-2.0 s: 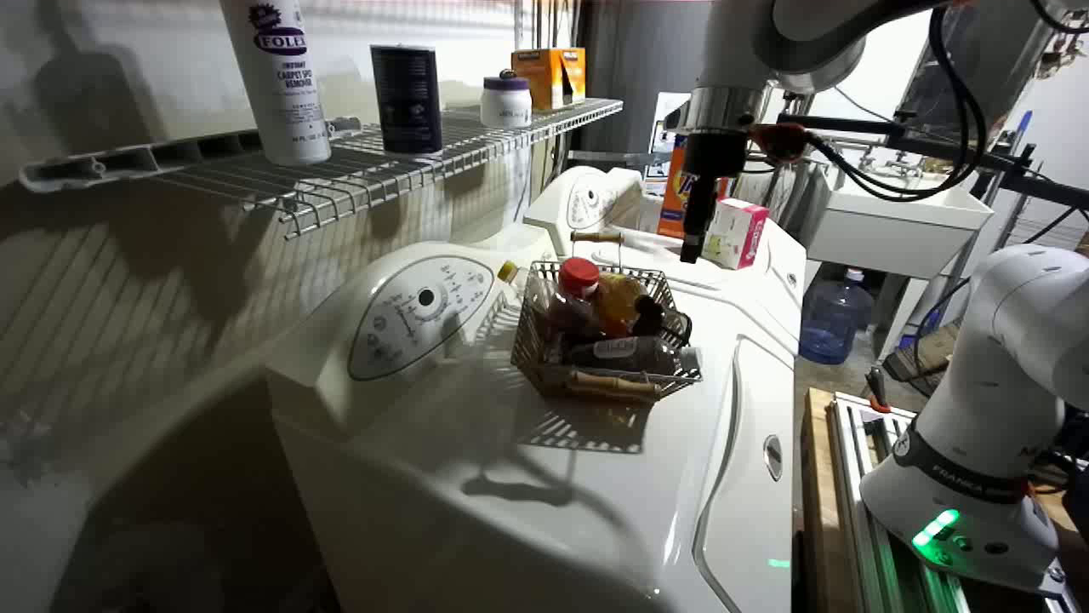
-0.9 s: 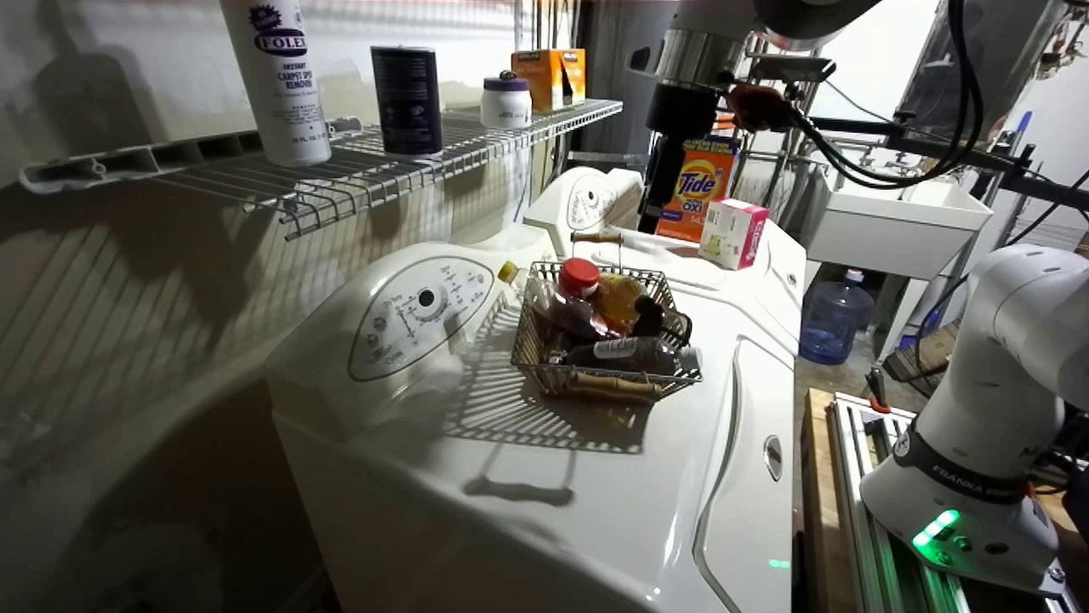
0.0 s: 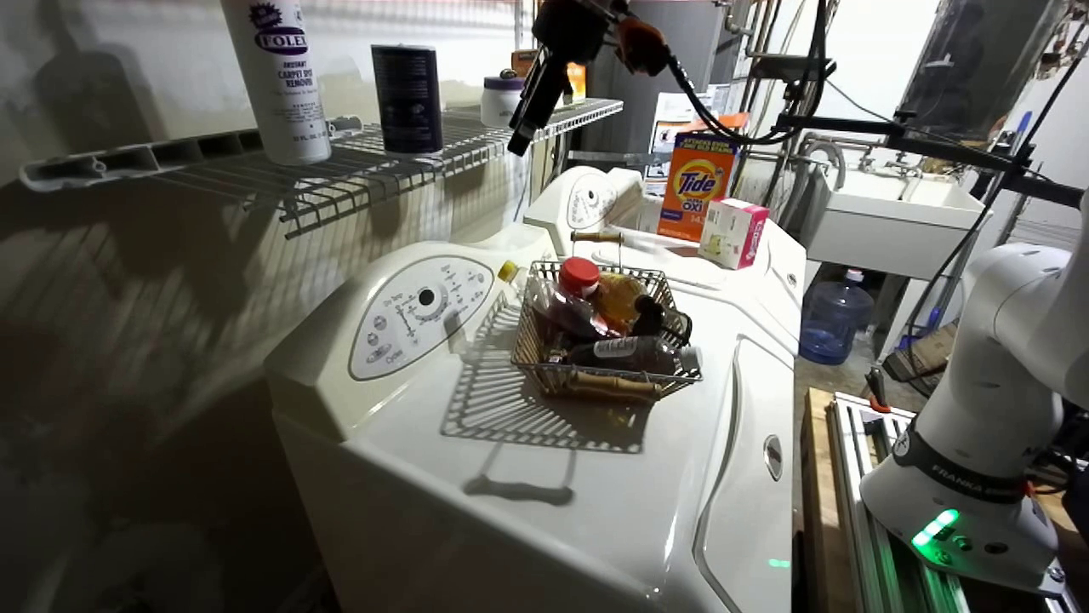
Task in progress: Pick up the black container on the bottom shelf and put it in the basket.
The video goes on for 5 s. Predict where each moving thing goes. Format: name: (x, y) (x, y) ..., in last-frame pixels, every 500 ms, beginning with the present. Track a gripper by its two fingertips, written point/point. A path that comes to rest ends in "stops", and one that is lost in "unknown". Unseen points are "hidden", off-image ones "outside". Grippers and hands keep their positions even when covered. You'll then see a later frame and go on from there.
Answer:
black cylindrical container: (407, 99) (407, 99) (407, 99) (407, 98) (406, 97) (404, 95) (405, 95) (402, 95) (398, 94) (409, 95) (432, 100)
gripper: (517, 129)/(516, 151) (509, 124)/(506, 146) (486, 96)/(472, 114) (455, 87)/(434, 98) (437, 77)/(410, 85) (431, 74)/(401, 78) (429, 78)/(396, 80) (420, 80)/(385, 80) (414, 79)/(382, 79) (418, 62)/(386, 61) (428, 58)/(406, 56)

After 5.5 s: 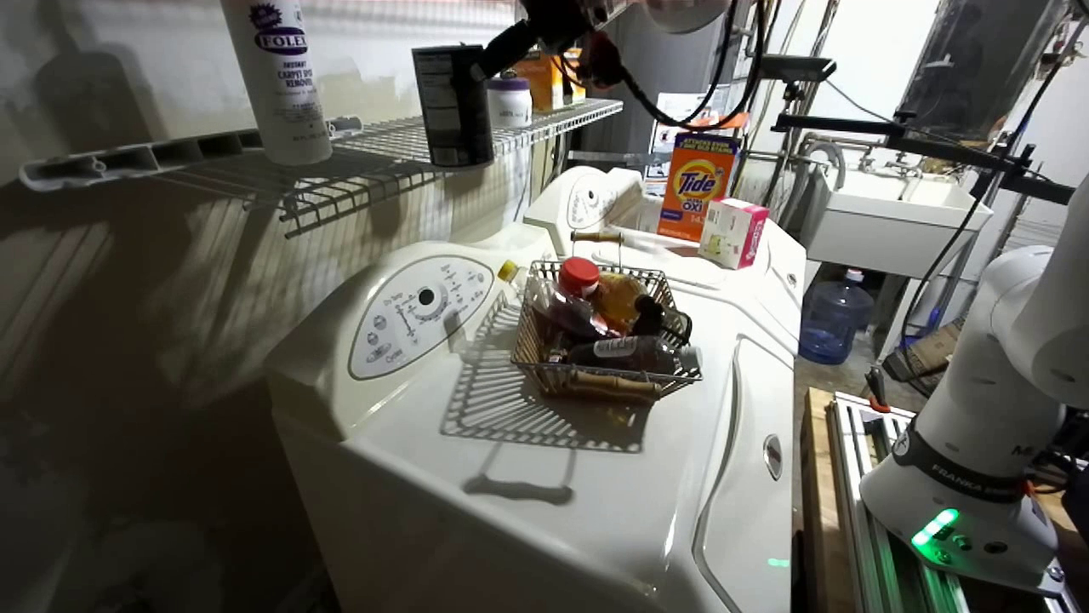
black cylindrical container: (454, 106) (494, 169) (530, 225) (534, 243) (546, 275) (547, 301) (545, 310) (540, 321) stops
gripper: (459, 90)/(456, 91) (499, 149)/(517, 155) (522, 211)/(552, 222) (523, 220)/(554, 231) (534, 260)/(570, 272) (535, 288)/(569, 301) (534, 290)/(568, 305) (531, 285)/(565, 302) (535, 260)/(571, 277) (546, 233)/(576, 244) (574, 231)/(601, 236)

